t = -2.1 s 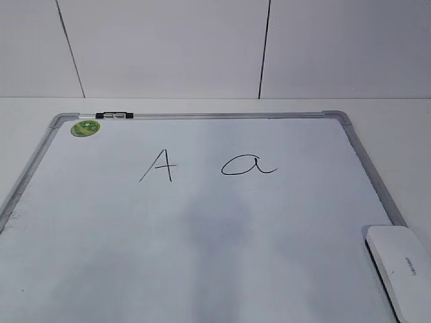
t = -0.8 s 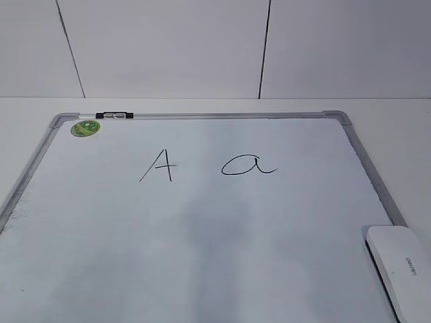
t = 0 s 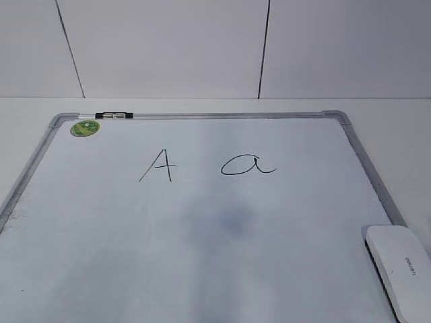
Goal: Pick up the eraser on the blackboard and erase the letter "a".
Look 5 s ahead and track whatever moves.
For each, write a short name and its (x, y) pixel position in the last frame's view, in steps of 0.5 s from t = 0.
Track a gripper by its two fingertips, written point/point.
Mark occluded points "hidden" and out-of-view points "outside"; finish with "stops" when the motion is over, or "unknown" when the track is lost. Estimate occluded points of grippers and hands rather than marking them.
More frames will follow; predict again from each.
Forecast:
robot's right gripper: outside outside outside outside outside outside outside outside (413, 256)/outside (403, 277)/outside (390, 278)/outside

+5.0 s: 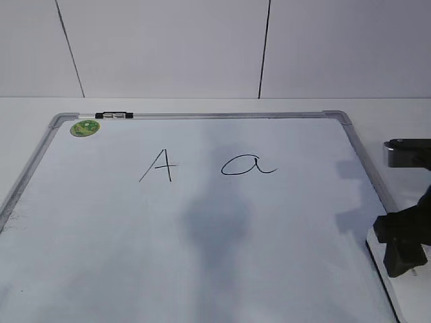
white board eraser: (409, 277) (409, 277) (409, 277) (409, 277) (409, 277) (409, 277) (409, 277) (409, 277) (408, 265) (409, 248) (412, 234)
robot's right gripper: (391, 278)/outside (389, 271)/outside (380, 267)/(428, 267) (387, 272)/outside (387, 278)/outside (381, 280)/outside (378, 275)/(429, 273) (379, 278)/(427, 275) (381, 274)/(426, 272) (384, 257)/(430, 255) (383, 234)/(430, 233)

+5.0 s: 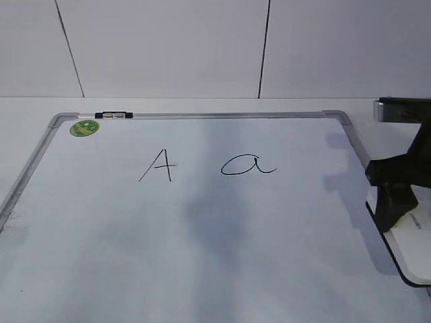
white board eraser: (412, 234) (408, 220) (407, 219) (407, 219) (407, 219) (407, 219) (407, 219) (405, 218) (362, 199) (296, 169) (268, 169)
robot's left gripper: outside outside (9, 151)/(26, 151) (19, 160)/(35, 162) (27, 164)/(41, 166) (27, 162)/(42, 164) (32, 171)/(44, 172) (38, 171)/(41, 171) stops
robot's right gripper: (383, 234)/(430, 233) (378, 218)/(425, 218) (378, 217)/(424, 217) (377, 217)/(424, 216) (377, 217)/(424, 216) (377, 217)/(424, 216) (377, 217)/(423, 216) (377, 216)/(423, 215) (353, 189)/(396, 185) (272, 154)/(307, 148) (244, 166)/(276, 159)

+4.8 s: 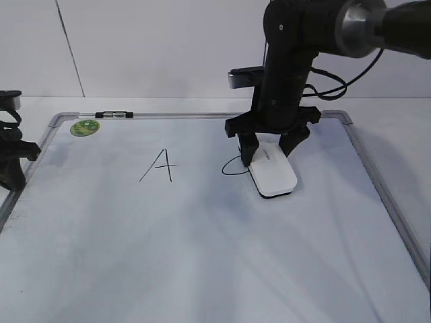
white board eraser: (268, 169) (267, 170) (241, 181) (248, 178) (273, 167) (243, 181) (265, 170) (275, 166) (257, 169) (256, 159) (331, 153)
robot's right gripper: (246, 164)/(278, 157) (244, 168)/(275, 161) (220, 179)/(251, 169) (211, 184)/(243, 173) (265, 161)/(296, 156) (207, 185)/(239, 174) (244, 169)/(275, 161) (281, 156)/(312, 152) (216, 180)/(248, 170) (221, 129)/(256, 118) (303, 149)/(340, 140)

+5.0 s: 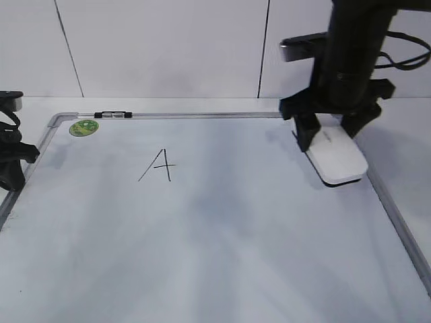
white board eraser: (331, 153) (372, 172) (377, 177) (372, 180) (369, 182) (368, 184) (366, 186) stops
robot's left gripper: (34, 171)/(40, 172) (33, 171)/(40, 172) (33, 171)/(40, 172) (32, 171)/(40, 172) (32, 171)/(40, 172) (32, 171)/(40, 172) (32, 171)/(40, 172) (32, 171)/(41, 172) (26, 169)/(45, 172) (6, 114)/(28, 117) outside/(1, 71)
robot's right gripper: (303, 149)/(340, 140) (347, 168)/(386, 165) (351, 172)/(389, 171) (345, 177)/(381, 176) (345, 177)/(381, 175) (343, 174)/(379, 173) (339, 186)/(378, 184) (345, 159)/(386, 156) (356, 138)/(399, 135) (364, 118)/(408, 115) (406, 153)/outside

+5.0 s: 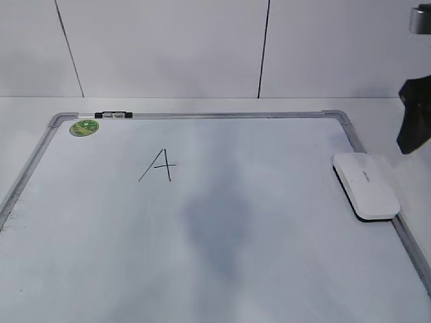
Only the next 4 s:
robot's left gripper: outside/(1, 71) outside outside outside outside outside outside stops
robot's right gripper: (406, 153)/outside outside outside outside outside outside outside stops

